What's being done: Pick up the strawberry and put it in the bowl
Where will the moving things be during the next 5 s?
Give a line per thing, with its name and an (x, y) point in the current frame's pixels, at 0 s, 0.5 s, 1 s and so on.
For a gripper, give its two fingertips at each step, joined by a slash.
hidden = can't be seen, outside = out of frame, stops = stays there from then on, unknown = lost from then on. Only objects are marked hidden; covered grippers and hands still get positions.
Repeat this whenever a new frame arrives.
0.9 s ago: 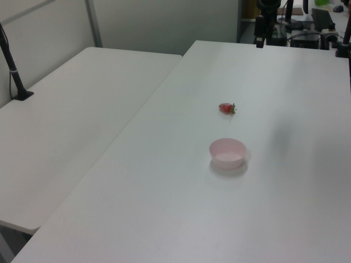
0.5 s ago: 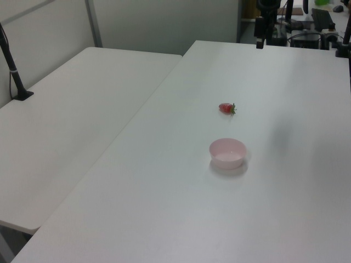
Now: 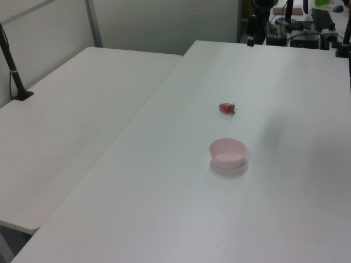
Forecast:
red strawberry: (227, 108) (227, 108) (227, 108) (222, 107) (221, 106) (221, 106) (221, 93) (233, 53) (224, 74) (227, 113) (227, 142)
gripper: (260, 36)/(252, 45) (246, 67)/(236, 77) (239, 94)/(227, 104) (234, 99)/(223, 109) (229, 105)/(220, 112) (224, 104)/(217, 110) (222, 100)/(217, 105) (234, 53)/(229, 57) (225, 68)/(221, 73) (225, 112)/(223, 118) (228, 145)/(225, 153)

